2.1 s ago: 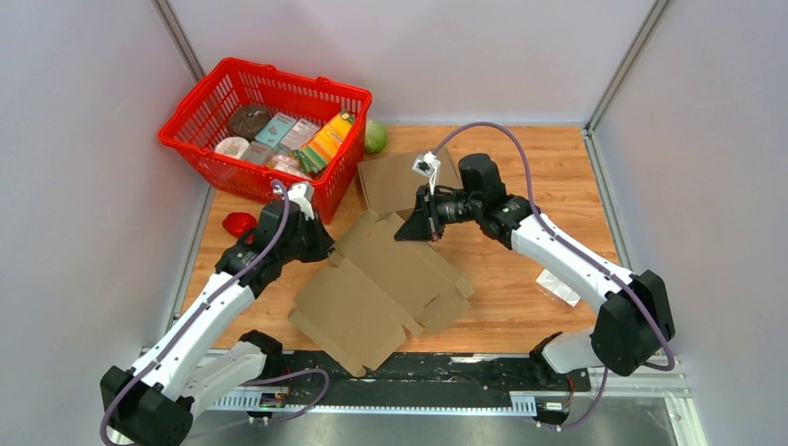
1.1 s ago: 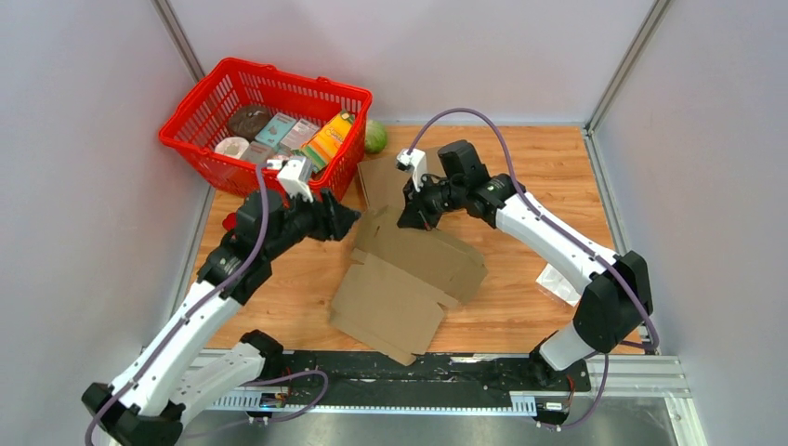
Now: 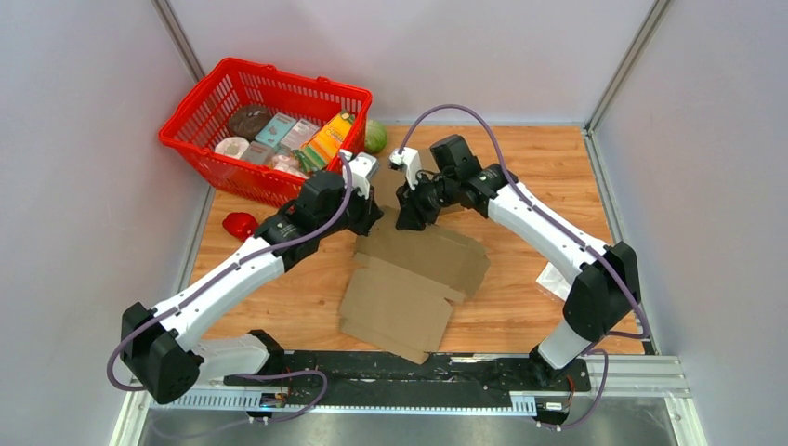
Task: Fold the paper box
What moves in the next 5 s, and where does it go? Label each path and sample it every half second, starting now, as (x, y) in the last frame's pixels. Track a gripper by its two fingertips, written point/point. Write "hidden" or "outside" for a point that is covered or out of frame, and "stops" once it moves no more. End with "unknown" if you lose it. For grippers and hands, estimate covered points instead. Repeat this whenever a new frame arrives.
brown cardboard folding box: (411, 282) (407, 279) (402, 275) (404, 273) (405, 271) (413, 274) (422, 279) (426, 280) (434, 279) stops
robot's left gripper: (381, 211)/(381, 211) (373, 211)/(373, 211) (368, 209)/(368, 209) (369, 211)/(369, 211) (368, 212)/(368, 212) (365, 217)/(370, 218) (339, 240)/(347, 242) (349, 258)/(361, 261) (380, 251)/(385, 253) (375, 262)/(384, 266) (379, 259)/(388, 264)
robot's right gripper: (398, 225)/(403, 217) (415, 196)/(447, 210) (417, 204)/(423, 229) (422, 196)/(424, 217) (418, 205)/(419, 216) (418, 213)/(418, 214) (421, 224)/(421, 224) (425, 224)/(425, 224) (426, 223)/(426, 223) (429, 228)/(429, 229) (430, 230)/(430, 231)

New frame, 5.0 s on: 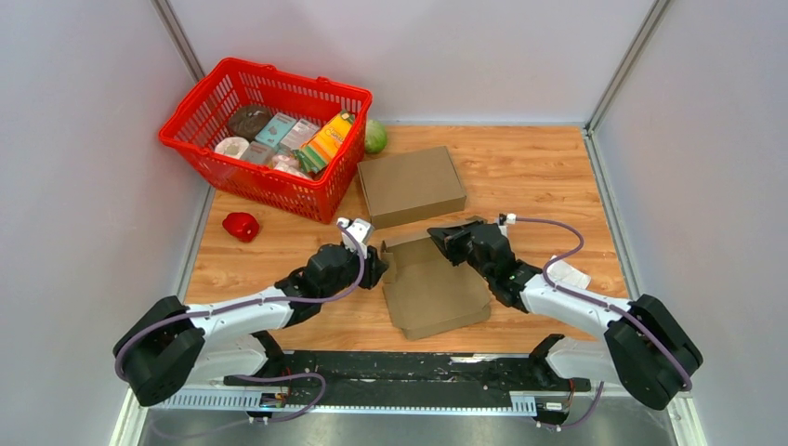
robot's left gripper: (379, 259)/(388, 264) (384, 255)/(391, 258) (383, 251)/(389, 252) (383, 243)/(383, 243) (381, 245)/(381, 245) (377, 248)/(377, 248) stops
robot's right gripper: (430, 230)/(430, 230) (429, 230)/(429, 230) (429, 230)/(429, 230) (430, 232)/(430, 232) (440, 232)/(451, 253) (460, 238)/(488, 241) (454, 229)/(473, 231) (449, 236)/(453, 238) (465, 236)/(483, 245) (476, 260)/(476, 260) (476, 254)/(476, 254)

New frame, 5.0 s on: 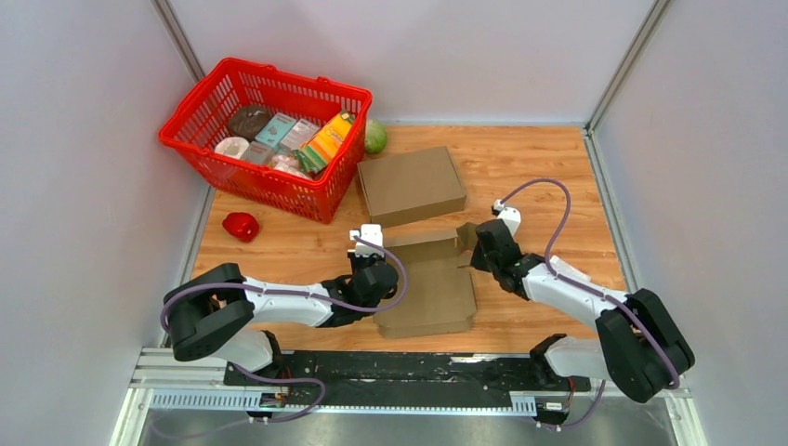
robot's right gripper: (476, 254)/(476, 254) (464, 252)/(464, 252) (450, 261)/(450, 261) (482, 246)/(494, 249) (473, 227)/(476, 227) (455, 254)/(457, 255) (452, 262)/(466, 261) (450, 258)/(462, 255) (489, 245)/(510, 249) (463, 255)/(479, 251) (453, 257)/(467, 252)

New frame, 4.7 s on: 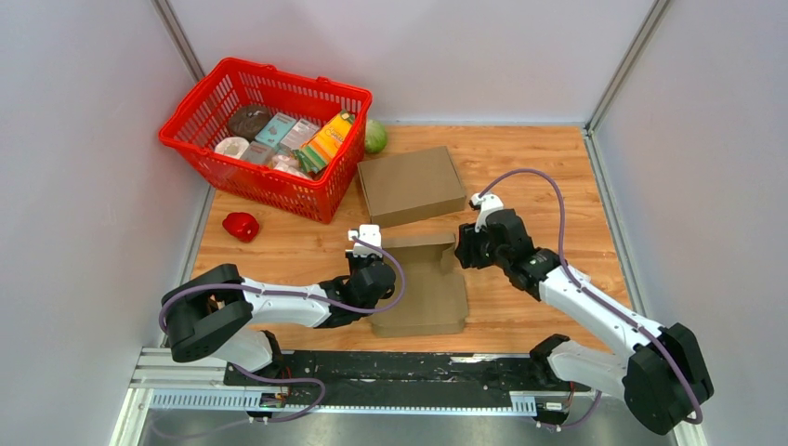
robot's right gripper: (456, 253)/(471, 248) (451, 258)/(466, 252) (436, 267)/(450, 258) (441, 262)/(458, 255) (473, 261)/(492, 259) (449, 252)/(464, 246) (450, 246)/(458, 243) (445, 238)/(453, 235) (444, 232)/(445, 231) (439, 233)/(473, 233) (449, 289)/(476, 294)

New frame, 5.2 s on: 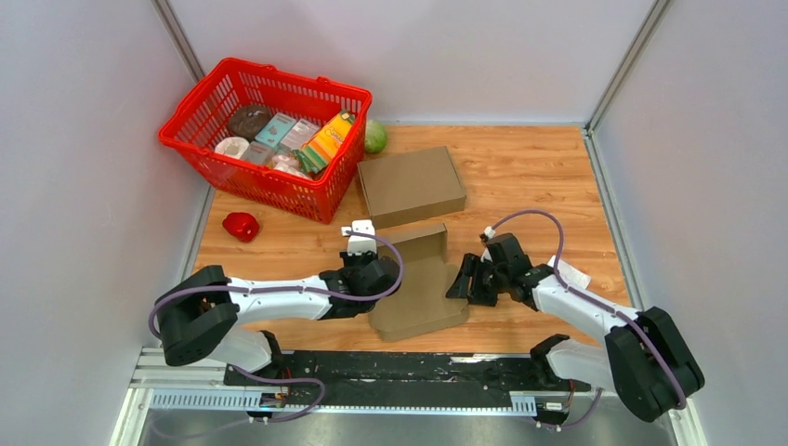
brown cardboard folding box: (416, 282) (411, 281) (404, 278) (397, 274) (389, 271) (382, 276) (432, 277) (424, 260) (398, 259) (399, 254) (400, 248)
small white plastic packet: (563, 280) (563, 280) (563, 280) (563, 280) (563, 280) (563, 280) (560, 277) (564, 276) (562, 275) (556, 269) (538, 266)
robot's left gripper: (364, 254)/(364, 254) (363, 269)/(381, 273) (425, 307)/(433, 335) (425, 306)/(426, 317) (419, 299)/(419, 299) (405, 251)/(405, 251) (422, 233)/(422, 233) (395, 214)/(395, 214) (368, 217)/(368, 217) (372, 217)/(376, 205) (362, 218)/(370, 202)
robot's right gripper: (447, 294)/(463, 299) (455, 297)/(456, 297) (448, 294)/(448, 294) (446, 294)/(446, 294) (483, 227)/(513, 243) (567, 266)/(581, 301) (572, 261)/(579, 294) (569, 253)/(585, 285) (553, 266)/(575, 295) (550, 267)/(569, 284) (545, 269)/(547, 271)

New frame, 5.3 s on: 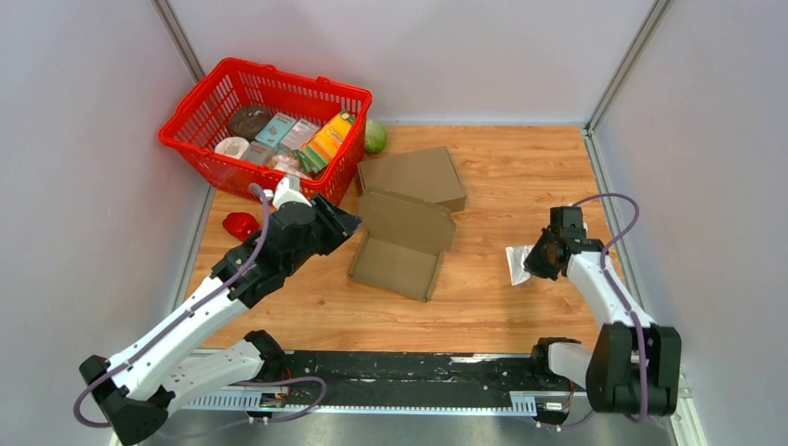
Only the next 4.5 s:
small white plastic packet: (526, 264) (453, 273) (365, 261) (310, 253) stops
robot's left gripper: (348, 226)/(359, 217) (318, 241)/(333, 240) (316, 263)/(331, 261) (301, 251)/(321, 245) (285, 269)/(301, 261) (290, 275)/(303, 265) (294, 270)/(294, 270) (285, 261)/(285, 261) (290, 271)/(305, 256) (292, 279)/(301, 266)
robot's right gripper: (526, 268)/(526, 268) (466, 300)/(467, 300) (389, 255)/(413, 256) (408, 267)/(438, 260) (405, 267)/(434, 257) (422, 269)/(451, 257) (426, 271)/(455, 259) (431, 269)/(460, 257) stops

